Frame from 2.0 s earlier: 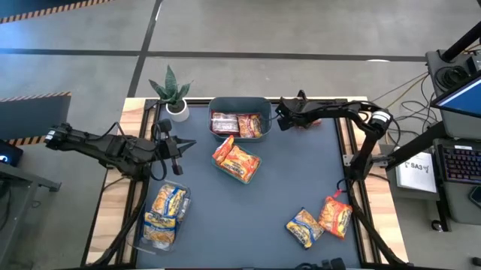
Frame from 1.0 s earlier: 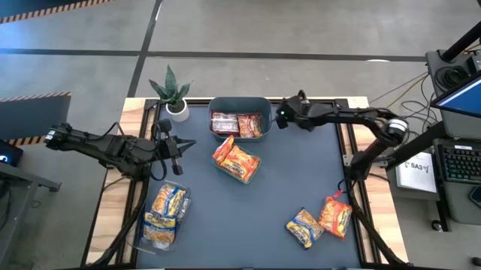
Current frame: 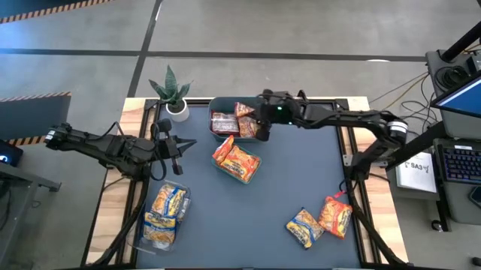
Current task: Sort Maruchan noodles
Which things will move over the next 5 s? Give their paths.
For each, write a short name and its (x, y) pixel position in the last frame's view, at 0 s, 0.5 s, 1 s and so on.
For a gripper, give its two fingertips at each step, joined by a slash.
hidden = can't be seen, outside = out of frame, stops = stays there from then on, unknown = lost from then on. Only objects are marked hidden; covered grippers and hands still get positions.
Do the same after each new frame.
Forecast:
dark red noodle packet: (246, 111) (244, 119) (249, 122) stops
blue and yellow noodle packet: (304, 228) (304, 228) (304, 228) (304, 228) (304, 228) (304, 228) (304, 228) (304, 228) (297, 219) (288, 209) (279, 198)
robot's left gripper: (196, 141)/(196, 141) (196, 141)/(196, 141) (196, 141)/(196, 141) (196, 141)/(196, 141) (201, 138)/(201, 138) (212, 149)/(212, 149) (219, 164)/(219, 164) (220, 168)/(220, 168) (220, 168)/(220, 168) (224, 172)/(224, 172) (243, 191)/(243, 191)
robot's right gripper: (248, 114)/(248, 114) (244, 116)/(244, 116) (248, 120)/(248, 120) (250, 124)/(251, 119) (259, 150)/(260, 148) (274, 184)/(274, 184) (294, 217)/(294, 217) (308, 226)/(308, 225) (292, 206)/(292, 206) (288, 194)/(289, 193) (289, 196)/(289, 196)

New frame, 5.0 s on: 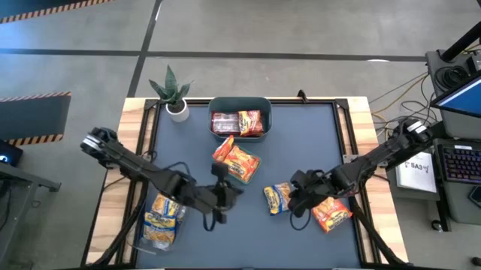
robot's left gripper: (243, 191)/(243, 191) (252, 215)/(252, 215) (264, 217)/(264, 217) (270, 207)/(270, 207) (270, 204)/(270, 204) (267, 204)/(267, 204) (267, 206)/(267, 206) (273, 203)/(273, 203) (271, 203)/(271, 203) stops
robot's right gripper: (289, 196)/(289, 196) (290, 199)/(292, 197) (291, 200)/(297, 191) (288, 202)/(295, 192) (287, 202)/(293, 192) (285, 202)/(292, 191) (285, 200)/(292, 189) (285, 201)/(292, 190) (284, 202)/(291, 191) (280, 204)/(286, 195) (280, 204)/(283, 196)

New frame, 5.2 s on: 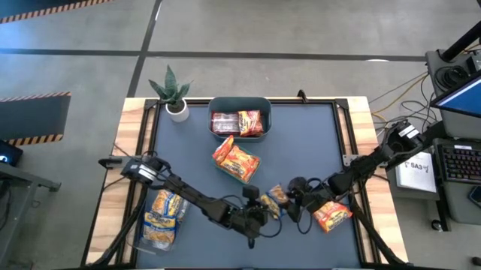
blue and yellow noodle packet: (275, 201) (272, 203) (271, 204) (268, 211) (264, 217) (262, 220) (261, 220) (261, 223) (236, 219) (191, 205) (167, 200)
robot's left gripper: (268, 205)/(268, 205) (262, 205)/(262, 205) (258, 206)/(258, 208) (259, 199)/(260, 210) (259, 203)/(259, 218) (258, 207)/(257, 222) (258, 213)/(257, 218) (257, 215)/(256, 220) (234, 216)/(233, 221) (185, 193)/(185, 197) (156, 185)/(157, 189)
robot's right gripper: (279, 205)/(282, 198) (276, 205)/(279, 196) (275, 206)/(278, 197) (272, 212)/(274, 202) (266, 220)/(266, 209) (264, 225)/(263, 214) (263, 224)/(263, 213) (266, 216)/(266, 204) (275, 205)/(276, 192) stops

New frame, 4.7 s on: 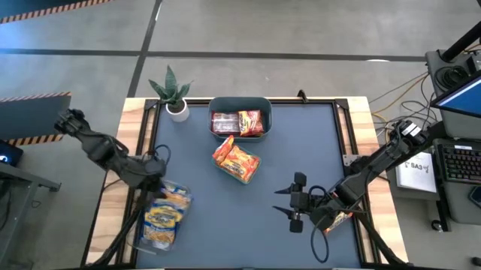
blue and yellow noodle packet: (173, 198) (162, 202) (162, 201) (162, 195) (162, 197) (162, 198) (166, 200) stops
orange noodle packet: (331, 213) (331, 213) (331, 213) (331, 213) (331, 213) (331, 213) (331, 213) (331, 213) (331, 213) (319, 211) (307, 208)
robot's left gripper: (168, 193)/(168, 197) (159, 187)/(160, 190) (158, 186)/(160, 192) (152, 178)/(155, 187) (150, 178)/(152, 182) (150, 182)/(150, 182) (156, 192)/(156, 192) (190, 202)/(190, 202) (214, 216)/(214, 216) (219, 215)/(219, 215) (220, 212)/(220, 212)
robot's right gripper: (273, 206)/(275, 193) (273, 206)/(275, 193) (273, 206)/(275, 193) (273, 205)/(275, 193) (273, 204)/(275, 192) (273, 205)/(275, 192) (273, 205)/(275, 192) (274, 206)/(277, 195) (294, 216)/(301, 209) (324, 210)/(327, 208) (325, 216)/(325, 216)

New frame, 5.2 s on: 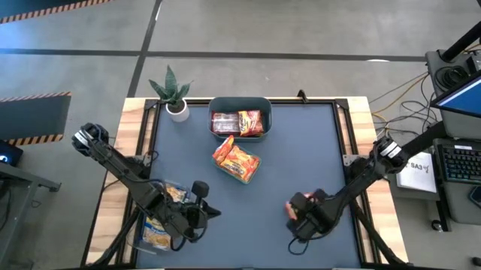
orange noodle packet: (302, 207) (296, 206) (295, 205) (295, 205) (295, 205) (294, 205) (293, 205) (290, 205) stops
robot's left gripper: (220, 213)/(220, 213) (222, 214)/(222, 214) (237, 227)/(237, 227) (257, 222)/(257, 224) (272, 217)/(271, 227) (280, 215)/(279, 225) (280, 212)/(279, 224) (280, 209)/(279, 220) (279, 206)/(278, 217) stops
robot's right gripper: (304, 213)/(304, 213) (284, 211)/(284, 211) (303, 216)/(303, 216) (310, 207)/(310, 207) (311, 208)/(311, 208) (316, 212)/(316, 212) (312, 213)/(312, 213) (306, 215)/(306, 215) stops

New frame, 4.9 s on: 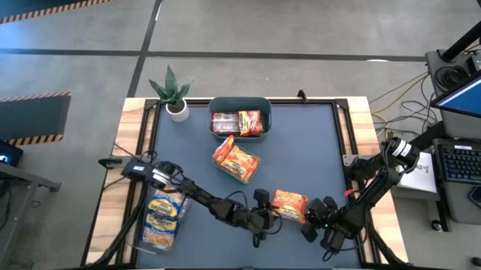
orange noodle packet: (289, 205) (289, 205) (290, 205) (290, 204) (286, 203) (280, 201) (273, 199) (270, 206) (269, 209) stops
robot's left gripper: (277, 207)/(277, 214) (275, 204)/(275, 214) (274, 207)/(274, 211) (274, 209)/(274, 209) (273, 208)/(273, 208) (270, 203)/(270, 203) (270, 198)/(270, 198) (267, 190)/(267, 190) (254, 207)/(254, 207) (247, 218)/(248, 221) (246, 204)/(252, 212)
robot's right gripper: (305, 216)/(305, 216) (305, 216)/(305, 216) (305, 216)/(305, 216) (305, 216)/(305, 216) (304, 216)/(304, 216) (303, 216)/(303, 216) (303, 217)/(303, 217) (303, 217)/(303, 217) (300, 216)/(300, 216) (295, 210)/(296, 210) (294, 214)/(297, 208)

